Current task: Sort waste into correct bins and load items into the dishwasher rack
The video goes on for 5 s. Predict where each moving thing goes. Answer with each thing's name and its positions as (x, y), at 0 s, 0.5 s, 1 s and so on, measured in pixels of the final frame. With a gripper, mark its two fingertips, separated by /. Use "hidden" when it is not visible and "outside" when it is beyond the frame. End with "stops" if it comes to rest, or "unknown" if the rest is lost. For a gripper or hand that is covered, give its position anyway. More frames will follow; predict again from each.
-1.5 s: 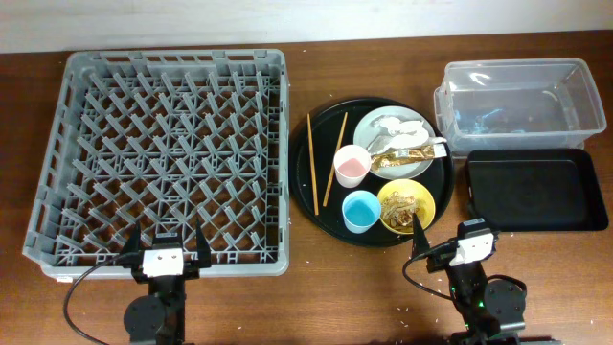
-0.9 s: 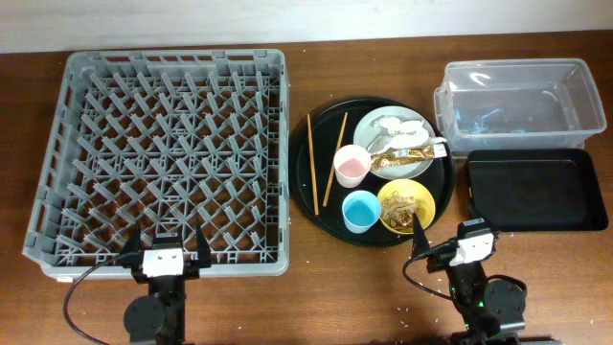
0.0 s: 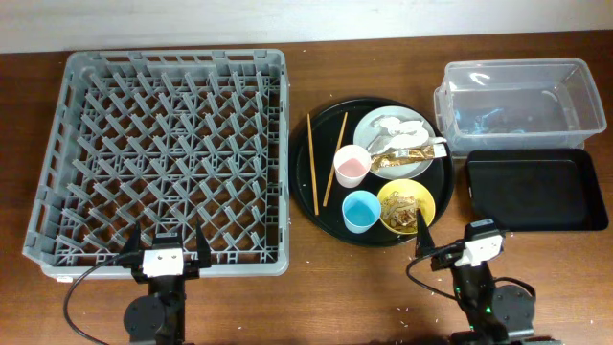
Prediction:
gold wrapper: (409, 155) (409, 155) (409, 155) (404, 156) (398, 156) (496, 106) (508, 121) (507, 127) (507, 127) (507, 127) hidden
crumpled white napkin: (400, 138) (400, 138) (400, 138) (400, 138) hidden hidden (498, 94) (502, 92) (502, 92) (502, 92) hidden
robot's right gripper: (419, 210)/(470, 199) (431, 177)/(490, 155) (383, 116)/(425, 113) (382, 132)/(414, 159) (391, 147)/(391, 147) (522, 76)/(522, 76) (476, 59)/(510, 85) (372, 101)/(413, 103) (383, 129)/(395, 127) (445, 56)/(445, 56) (462, 80)/(500, 90)

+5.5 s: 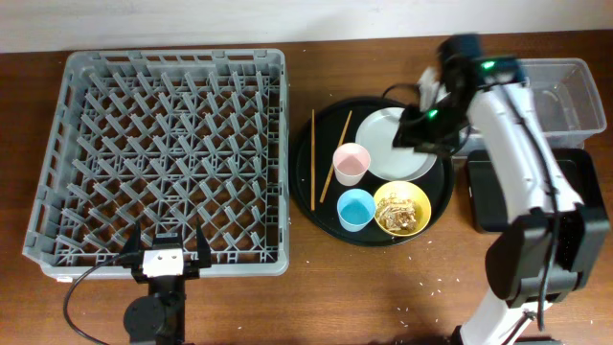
yellow bowl: (402, 208) (402, 208) (408, 206) (425, 180) (479, 154) (521, 159) (540, 157) (530, 158) (447, 183) (420, 201) (413, 200)
food scraps: (397, 214) (397, 214) (404, 212) (424, 184) (485, 166) (517, 186) (525, 203) (527, 203) (528, 203) (533, 199) (533, 199)
robot's right gripper: (393, 147)/(410, 151) (371, 185)/(386, 188) (375, 205)/(379, 206) (397, 175)/(397, 175) (469, 140)/(470, 140) (514, 157)/(514, 157) (563, 153)/(563, 153) (562, 151)/(562, 151) (414, 170)/(414, 170) (389, 199)/(401, 199) (375, 185)/(399, 185)

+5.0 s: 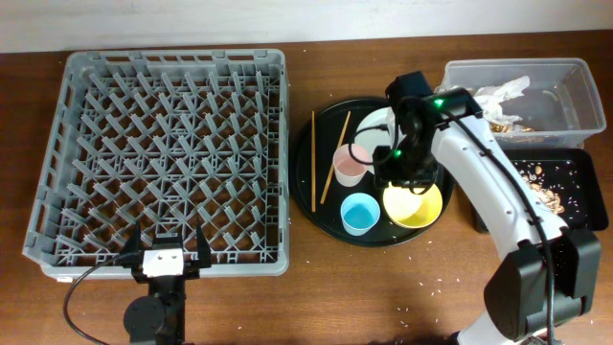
blue cup: (360, 214) (359, 211) (350, 193) (341, 175) (328, 159) (296, 150) (266, 152) (255, 165) (252, 161) (234, 150) (216, 190)
robot's left gripper: (140, 223)/(194, 220) (140, 223)/(194, 220) (133, 220)/(189, 214) (157, 154)/(210, 159) (266, 179)/(268, 190) (264, 176)/(265, 162) (262, 175)/(263, 160) (264, 178)/(263, 160) (263, 172)/(262, 161) (227, 130)/(231, 121) (191, 201)/(222, 189)
robot's right gripper: (375, 185)/(399, 185) (374, 210)/(375, 210) (376, 202)/(376, 202) (369, 166)/(369, 166) (350, 159)/(350, 159) (312, 149)/(312, 149) (281, 153)/(281, 153) (267, 166)/(268, 166) (259, 172)/(274, 170) (353, 142)/(381, 152) (386, 137)/(426, 143)

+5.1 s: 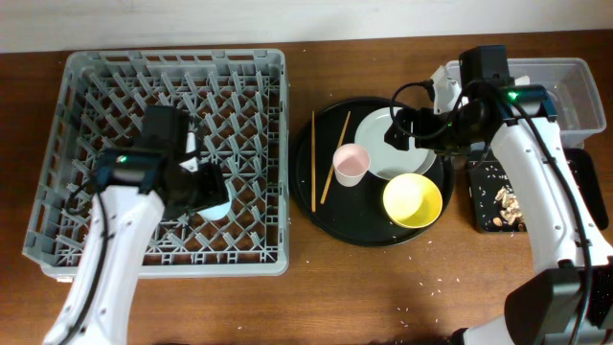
blue cup: (214, 200) (228, 212) stops
pink cup: (351, 165) (351, 165) (351, 165) (348, 156) (312, 110) (280, 106) (263, 114) (248, 131) (233, 148) (234, 160) (236, 166)
robot's left gripper: (192, 204)/(224, 194) (210, 214)/(247, 210) (208, 153)/(248, 147) (217, 152)/(254, 146) (260, 113)/(276, 100) (274, 115)/(271, 108) (273, 114)/(270, 110) (216, 147)/(243, 143) (206, 152)/(235, 153) (219, 156)/(247, 158) (215, 150)/(250, 154)
robot's right gripper: (386, 138)/(427, 144) (386, 139)/(426, 145) (357, 147)/(384, 150) (371, 158)/(372, 158) (327, 105)/(327, 105) (285, 104)/(285, 104) (273, 109)/(282, 108) (340, 128)/(372, 136) (369, 140)/(407, 147) stops

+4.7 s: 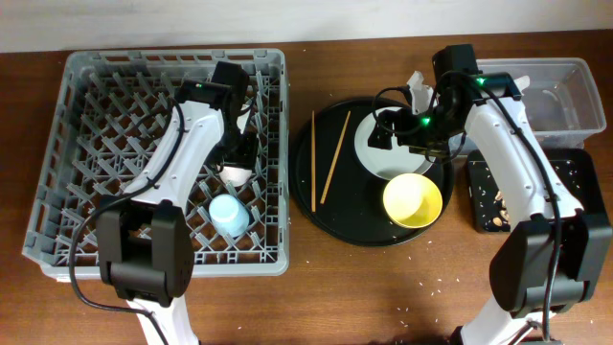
yellow bowl: (413, 200) (413, 200) (413, 200) (408, 197) (385, 176) (299, 119) (232, 72) (234, 71) (242, 77) (255, 90) (254, 104)
robot's left gripper: (220, 163)/(249, 167) (221, 121)/(257, 124) (341, 151)/(372, 161) (384, 191)/(395, 195) (357, 162)/(357, 162) (227, 53)/(227, 53) (218, 74)/(218, 74) (222, 74)/(222, 74) (231, 77)/(235, 77) (252, 85)/(269, 91) (329, 105)/(357, 114)
robot's right gripper: (370, 142)/(408, 149) (382, 124)/(421, 131) (441, 125)/(482, 140) (444, 128)/(487, 144) stops

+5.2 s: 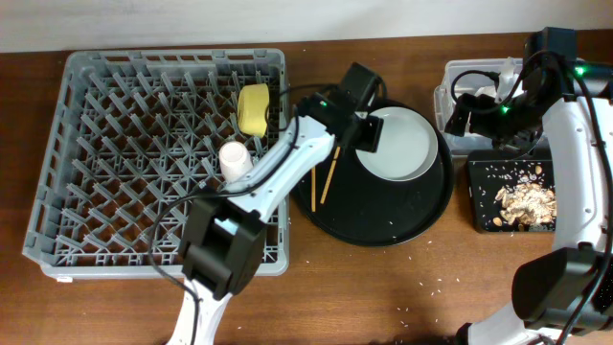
pale grey plate: (396, 144) (396, 144) (395, 152) (323, 114) (232, 63) (206, 45) hidden (212, 87) stops
robot's left gripper: (348, 129)/(376, 135) (350, 149)/(368, 150) (359, 149)/(359, 149) (266, 33)/(266, 33) (167, 41)/(167, 41) (164, 49)/(164, 49) (190, 60)/(213, 71) (271, 79)/(298, 84) (335, 148)/(353, 155) (336, 161)/(344, 163) (339, 162)/(339, 162)

